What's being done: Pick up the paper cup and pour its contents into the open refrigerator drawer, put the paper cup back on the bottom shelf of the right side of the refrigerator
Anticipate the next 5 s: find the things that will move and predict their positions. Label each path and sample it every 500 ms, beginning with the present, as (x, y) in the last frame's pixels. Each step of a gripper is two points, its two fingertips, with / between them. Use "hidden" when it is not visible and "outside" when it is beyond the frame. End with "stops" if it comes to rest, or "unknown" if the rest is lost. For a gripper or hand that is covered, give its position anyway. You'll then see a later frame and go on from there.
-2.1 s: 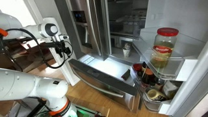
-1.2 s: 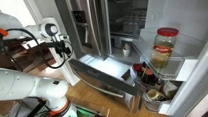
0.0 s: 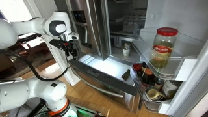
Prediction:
gripper: (76, 60)/(69, 57) (75, 60)/(69, 57) (89, 56)/(83, 53) (110, 54)/(104, 51) (114, 53)/(108, 50) (114, 53)/(108, 50) (120, 52)/(114, 48) (125, 54)/(119, 50) (128, 53)/(122, 49) stops

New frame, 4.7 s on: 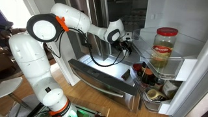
patterned paper cup: (126, 53) (126, 53) (126, 53) (126, 53) (126, 53) (126, 53) (126, 53) (123, 52) (121, 52) (119, 52) (119, 53)
wrapped snack bar: (127, 49) (127, 49) (127, 49) (127, 49) (127, 49) (127, 49) (127, 49) hidden hidden hidden (118, 50)
gripper: (130, 54)/(125, 50) (129, 53)/(124, 49) (131, 53)/(126, 48) (132, 54)/(127, 50) (132, 54)/(127, 49) (132, 54)/(127, 50) (132, 55)/(129, 52) (130, 53)/(130, 53) (126, 51)/(125, 51) (123, 51)/(123, 51) (123, 51)/(122, 51)

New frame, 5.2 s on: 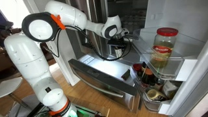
patterned paper cup: (119, 53) (121, 53) (121, 51) (120, 50) (120, 48) (120, 45) (123, 38) (122, 34) (122, 35) (121, 41) (121, 43)
wrapped snack bar: (118, 50) (119, 50) (118, 49) (117, 48) (116, 48) (116, 46) (116, 42) (109, 53) (102, 72) stops
gripper: (123, 51)/(123, 51) (124, 49)/(124, 49) (124, 46)/(123, 46) (121, 44)/(121, 44) (120, 44)/(120, 44) (120, 41)/(120, 41) (121, 33)/(121, 33) (121, 29)/(121, 30) (121, 30)/(121, 30) (120, 36)/(120, 37) (120, 37)/(120, 37)

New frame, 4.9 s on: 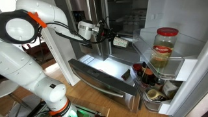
patterned paper cup: (121, 42) (122, 46) (125, 49) (126, 50) (127, 51) (128, 50) (129, 49) (129, 50) stops
gripper: (120, 37)/(120, 37) (123, 41)/(123, 41) (128, 46)/(127, 46) (128, 45)/(128, 45) (129, 46)/(129, 46) (131, 48)/(130, 48) (131, 48)/(131, 48) (132, 49)/(131, 49) (132, 51)/(130, 48) (130, 45)/(126, 41) (127, 40)/(122, 38)

